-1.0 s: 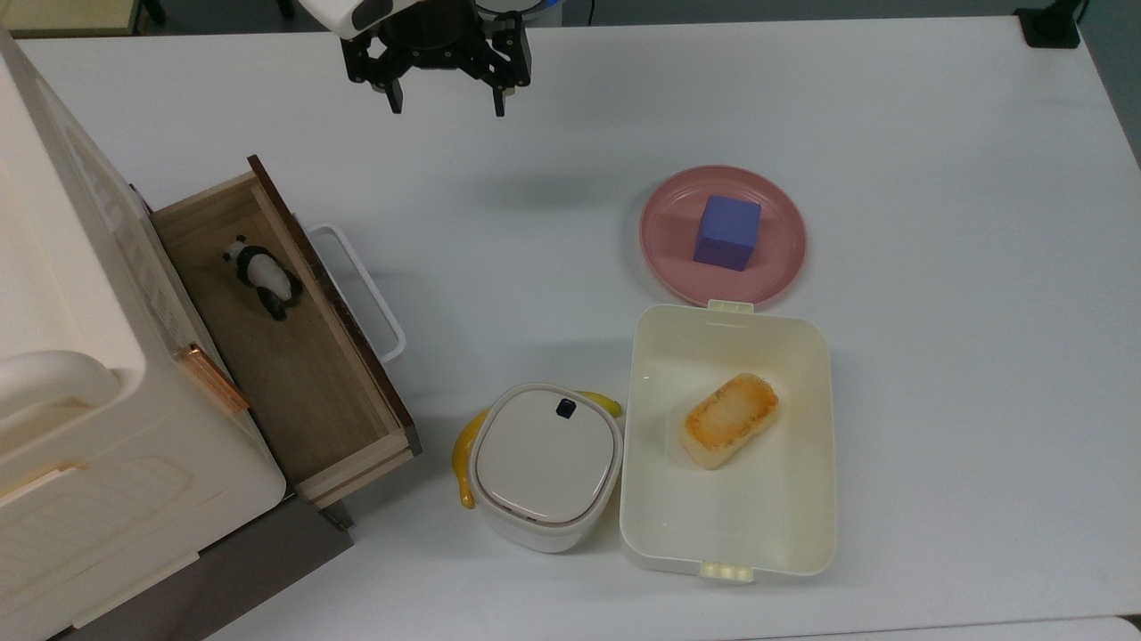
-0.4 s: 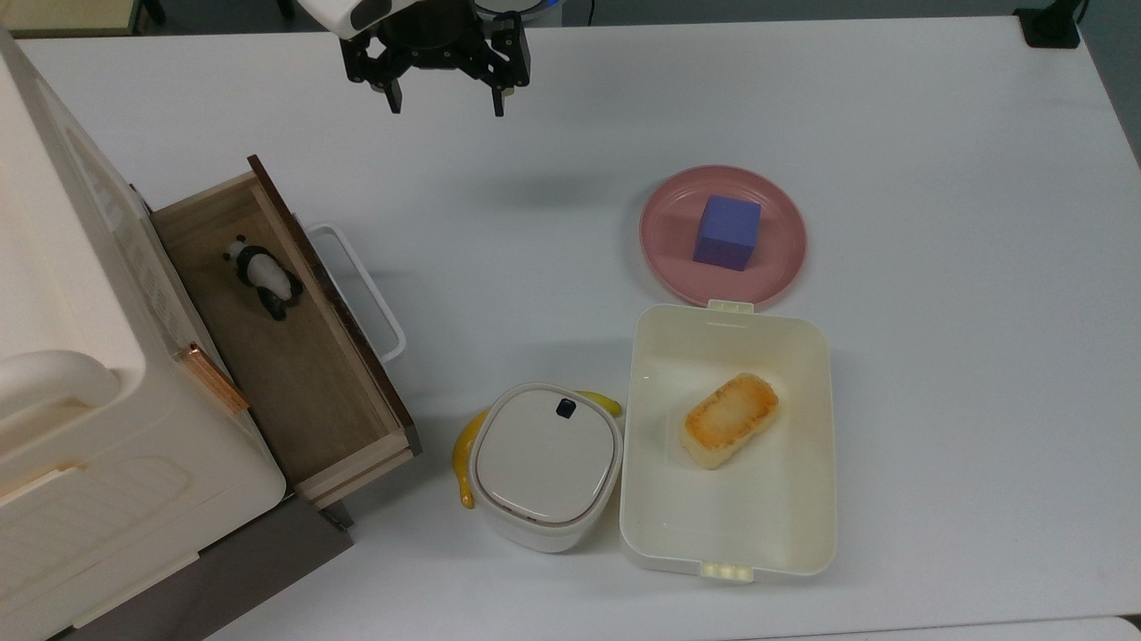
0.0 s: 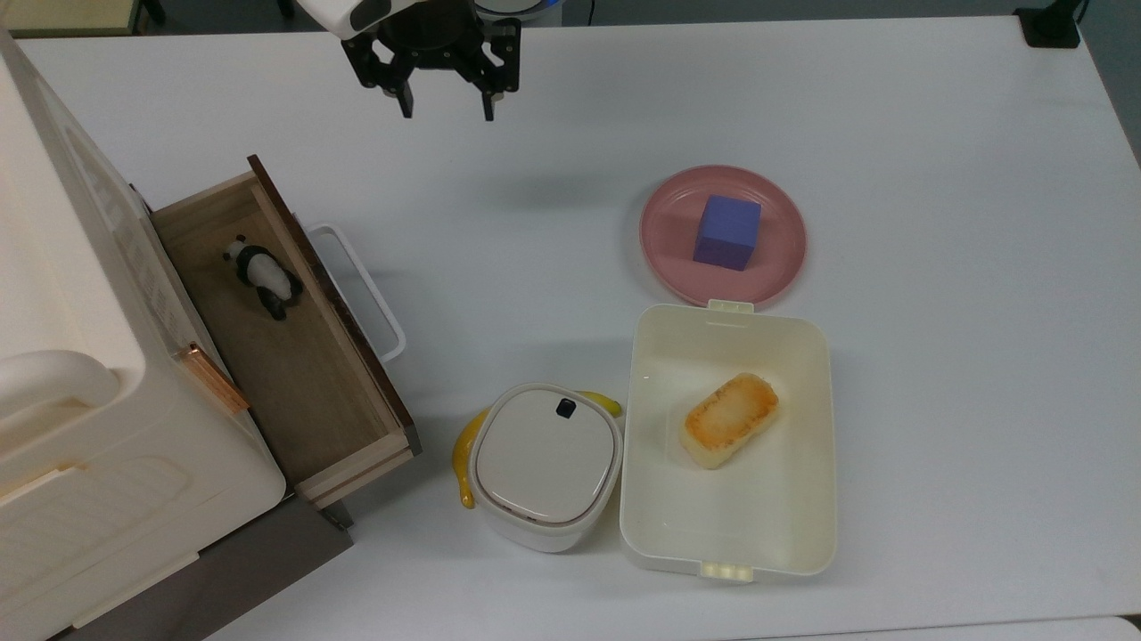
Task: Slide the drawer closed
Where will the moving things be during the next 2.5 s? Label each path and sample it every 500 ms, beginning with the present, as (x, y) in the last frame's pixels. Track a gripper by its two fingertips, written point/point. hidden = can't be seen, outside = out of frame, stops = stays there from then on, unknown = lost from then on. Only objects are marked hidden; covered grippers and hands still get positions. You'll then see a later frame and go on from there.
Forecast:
wooden drawer with white handle: (264, 338) (264, 338) (249, 345) (188, 372) (157, 388) (157, 388)
black robot gripper: (407, 117)/(488, 121) (437, 174)/(453, 183) (369, 264)/(377, 271) (282, 294)/(289, 302) (268, 258)/(299, 273) (339, 148)/(439, 180)

